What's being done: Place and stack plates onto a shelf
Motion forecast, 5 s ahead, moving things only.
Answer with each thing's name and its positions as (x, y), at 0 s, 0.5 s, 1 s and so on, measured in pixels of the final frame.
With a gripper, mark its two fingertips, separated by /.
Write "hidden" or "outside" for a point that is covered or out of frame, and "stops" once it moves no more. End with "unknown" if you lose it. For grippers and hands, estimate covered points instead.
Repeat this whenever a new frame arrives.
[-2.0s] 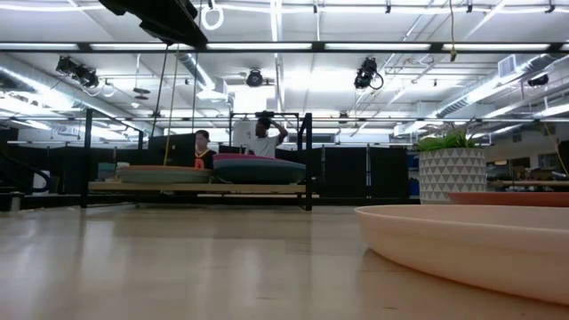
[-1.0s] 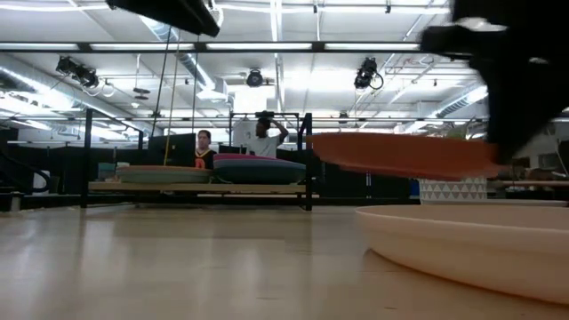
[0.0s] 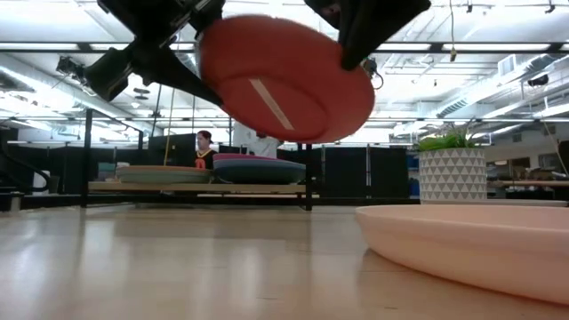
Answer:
red plate: (285, 79) (283, 68) (262, 75) (247, 99) (246, 129) (254, 146) (259, 154) stops
robot's left gripper: (246, 78)/(225, 101) (237, 84)/(231, 91) (232, 89)/(226, 95) (206, 108)/(203, 112) (229, 132)/(227, 135) (236, 143)/(230, 152) (217, 119)/(211, 126) (209, 140)/(205, 146) (216, 147)/(212, 154) (214, 151)/(212, 155) (214, 156)/(212, 159)
robot's right gripper: (349, 66)/(347, 67) (350, 59)/(342, 62) outside outside outside outside/(384, 1) outside/(383, 0) (401, 6)/(383, 17) (397, 4)/(380, 16) (396, 3)/(379, 15) (394, 1)/(378, 13)

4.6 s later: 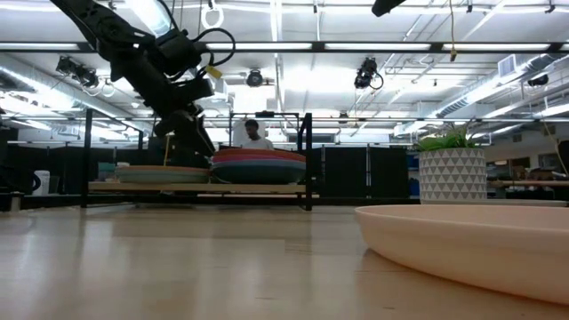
peach plate: (520, 247) (520, 247) (520, 247) (520, 247) (520, 247) (520, 247) (520, 247) (520, 247) (520, 247) (490, 236) (365, 188)
robot's left gripper: (214, 152)/(212, 156) (214, 154)/(212, 157) (221, 134)/(222, 137) (216, 159)/(218, 161) (222, 131)/(222, 130) (228, 130)/(216, 130) (256, 148)/(240, 153) (344, 113)/(315, 128) (396, 160)/(356, 190) (378, 229)/(348, 251) (301, 169)/(298, 170)
robot's right gripper: (396, 3)/(379, 15) (395, 1)/(377, 13) (383, 2)/(368, 13) (385, 2)/(369, 14) (388, 7)/(373, 19) (449, 76)/(425, 88) outside/(541, 144) outside outside outside outside

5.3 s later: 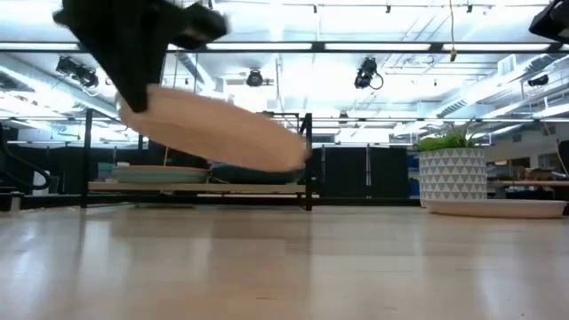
peach plate: (213, 129) (164, 135) (166, 133) (156, 152) (159, 161) (161, 165) stops
robot's left gripper: (147, 111)/(144, 111) (144, 130)/(143, 130) (167, 129)/(167, 129) (158, 158)/(158, 158) (169, 154)/(167, 155) (168, 141)/(166, 146) (177, 152)/(181, 157) (181, 146)/(184, 151) (220, 109)/(216, 107) (212, 106)/(206, 104) (197, 119)/(191, 118)
robot's right gripper: outside outside outside/(567, 75) outside outside/(555, 75) (538, 110)/(518, 113) (480, 116)/(467, 118) (481, 119)/(467, 120) (495, 175)/(483, 165) (475, 202)/(468, 194) (466, 205)/(464, 201)

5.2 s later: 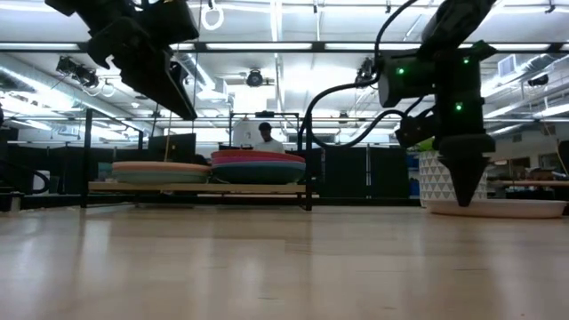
beige plate: (494, 208) (456, 204) (430, 196) (385, 155) (371, 138) (357, 121) (321, 88) (203, 82) (185, 116) (168, 151) (161, 164)
robot's left gripper: (195, 118)/(190, 116) (191, 115)/(183, 112) (209, 116)/(198, 120) (258, 106)/(243, 132) (301, 90)/(289, 120) (304, 97)/(298, 107) (284, 84)/(280, 91) (200, 66)/(199, 71) (177, 128)/(176, 132) (178, 139)/(177, 149) (194, 125)/(194, 124)
robot's right gripper: (465, 204)/(464, 202) (457, 204)/(456, 204) (447, 185)/(447, 185) (427, 119)/(427, 119) (436, 74)/(436, 74) (426, 64)/(423, 66) outside/(409, 18) outside outside/(433, 11) outside/(433, 10) outside/(432, 14)

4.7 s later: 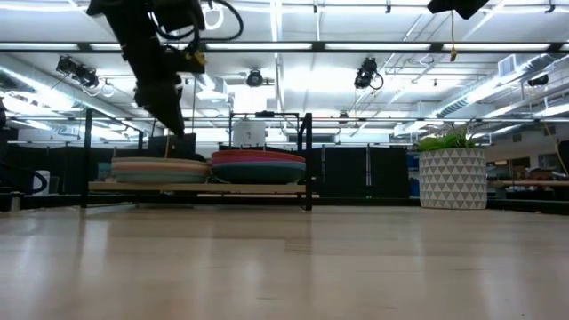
robot's left gripper: (183, 130)/(182, 137) (210, 103)/(209, 100) (178, 62)/(173, 53) (160, 65)/(154, 56) (149, 78)/(144, 72) (136, 64)/(128, 57) (132, 60)/(122, 49) stops
robot's right gripper: outside/(433, 10) (451, 24)/(434, 40) (458, 26)/(442, 46) (445, 37)/(438, 47) (446, 70)/(442, 78) (441, 79)/(438, 87) (436, 85)/(436, 92) stops

